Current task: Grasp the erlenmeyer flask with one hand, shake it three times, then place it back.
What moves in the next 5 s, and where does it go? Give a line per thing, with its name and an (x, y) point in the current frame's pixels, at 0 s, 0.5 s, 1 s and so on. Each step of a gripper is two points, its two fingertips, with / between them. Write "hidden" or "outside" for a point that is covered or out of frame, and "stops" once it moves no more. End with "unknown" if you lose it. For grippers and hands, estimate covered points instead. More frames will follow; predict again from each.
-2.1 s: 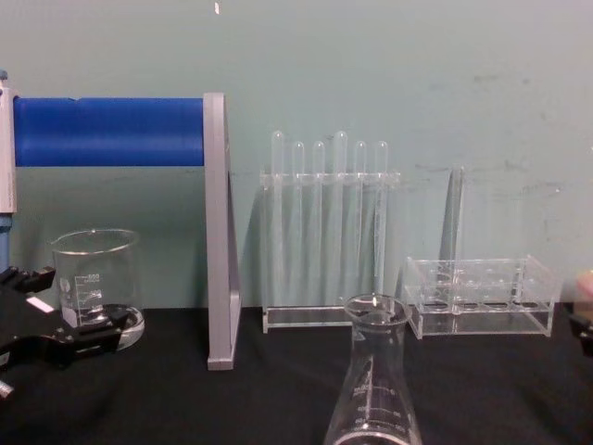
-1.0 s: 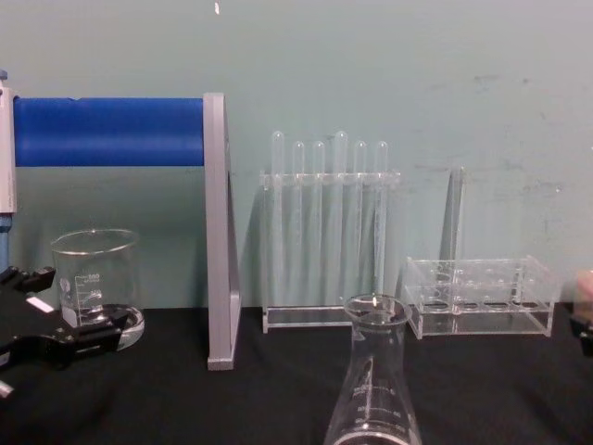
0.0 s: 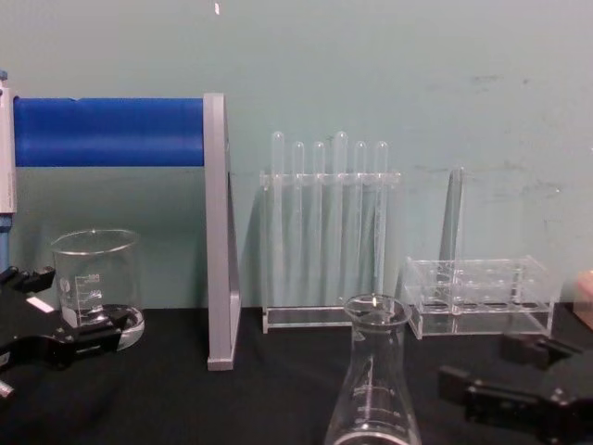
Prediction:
glass Erlenmeyer flask: (374, 413) (374, 413) (374, 413) (374, 413) (374, 413) (374, 413) (384, 396) (396, 322) (399, 315) (402, 309) (366, 326)
robot's right gripper: (449, 373)/(508, 339) (391, 387)/(448, 345) (347, 370)/(404, 327) (326, 354)/(384, 313) (324, 354)/(382, 313) (336, 344)/(371, 319) (350, 324)/(376, 307) (366, 244)/(392, 231) (374, 229)/(401, 217) (374, 229)/(401, 217) (360, 235)/(388, 223)

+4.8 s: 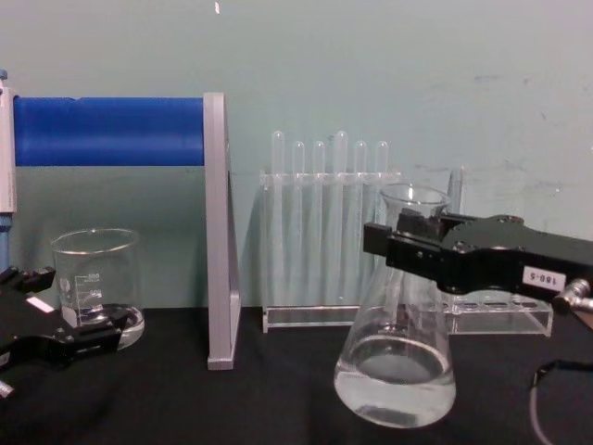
glass Erlenmeyer flask: (399, 310) (317, 350) (264, 377) (313, 347) (442, 280) (520, 260) (448, 271) (353, 306) (295, 332) (379, 298) (462, 264)
robot's right gripper: (371, 230)/(398, 218) (304, 248)/(332, 233) (193, 298)/(227, 274) (262, 260)/(293, 243) (415, 208)/(444, 199) (511, 191)/(542, 184) (440, 195)/(469, 186) (301, 219)/(331, 206) (233, 249)/(265, 230) (316, 225)/(345, 211) (441, 188)/(470, 180)

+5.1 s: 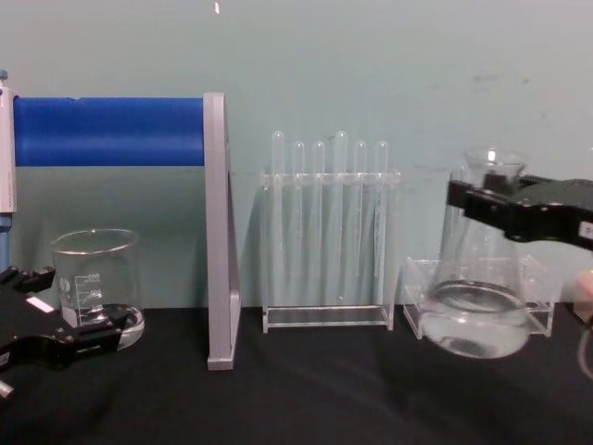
glass Erlenmeyer flask: (479, 257) (518, 252) (429, 284) (323, 322) (300, 333) (382, 297) (447, 279) (490, 268) (444, 285) (398, 302) (368, 340)
robot's right gripper: (461, 186)/(490, 178) (510, 183)/(541, 176) (410, 199)/(438, 189) (277, 239)/(307, 224) (250, 250)/(282, 232) (366, 214)/(395, 203) (464, 196)/(492, 187) (466, 198)/(495, 190) (382, 209)/(411, 199) (353, 216)/(382, 206) (338, 260)/(366, 247)

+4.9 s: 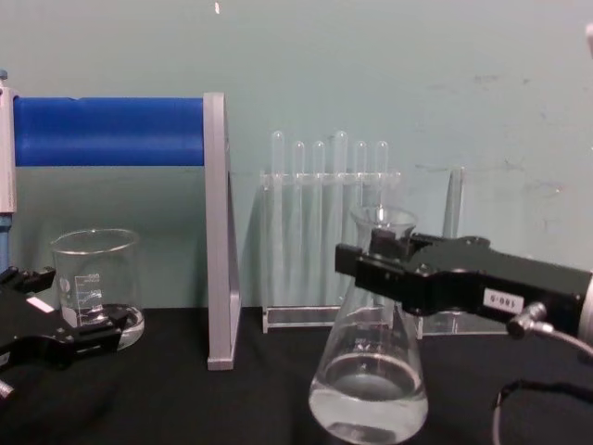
glass Erlenmeyer flask: (372, 330) (349, 378) (340, 407) (339, 416) (337, 424) (336, 429) stops
robot's right gripper: (342, 252)/(370, 240) (319, 297)/(347, 282) (306, 325)/(334, 308) (303, 338)/(331, 320) (302, 350)/(329, 331) (301, 354)/(328, 335) (292, 362)/(336, 332) (284, 368)/(346, 326) (306, 391)/(361, 339) (382, 408)/(430, 351) (457, 317)/(517, 286)

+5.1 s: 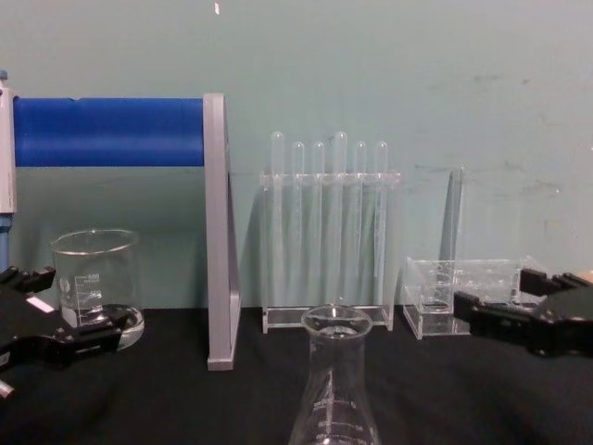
robot's right gripper: (459, 299)/(524, 275) (435, 306)/(505, 277) (440, 313)/(510, 278) stops

